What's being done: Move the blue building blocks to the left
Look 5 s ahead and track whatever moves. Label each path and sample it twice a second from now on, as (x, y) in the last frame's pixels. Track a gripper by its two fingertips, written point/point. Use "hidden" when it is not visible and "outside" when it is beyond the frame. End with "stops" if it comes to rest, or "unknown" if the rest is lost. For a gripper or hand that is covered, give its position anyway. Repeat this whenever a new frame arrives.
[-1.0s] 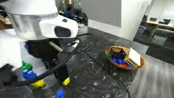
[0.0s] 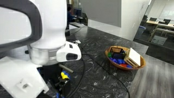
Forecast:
blue building block stack: (60, 97) (60, 97) hidden hidden hidden hidden hidden hidden (66, 80) (64, 59) (60, 47)
black robot gripper: (65, 96)/(54, 90) (65, 97)/(54, 94) outside outside outside outside outside (72, 97)/(63, 96) (71, 81)/(62, 81) (66, 50)/(59, 51) (59, 41)/(54, 43)

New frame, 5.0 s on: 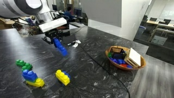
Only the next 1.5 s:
blue building block stack: (60, 47) (52, 53) (46, 61) (46, 63)
black robot gripper: (59, 41)/(54, 43) (49, 48)/(44, 51) (44, 57)/(39, 60) (44, 58)/(39, 62)

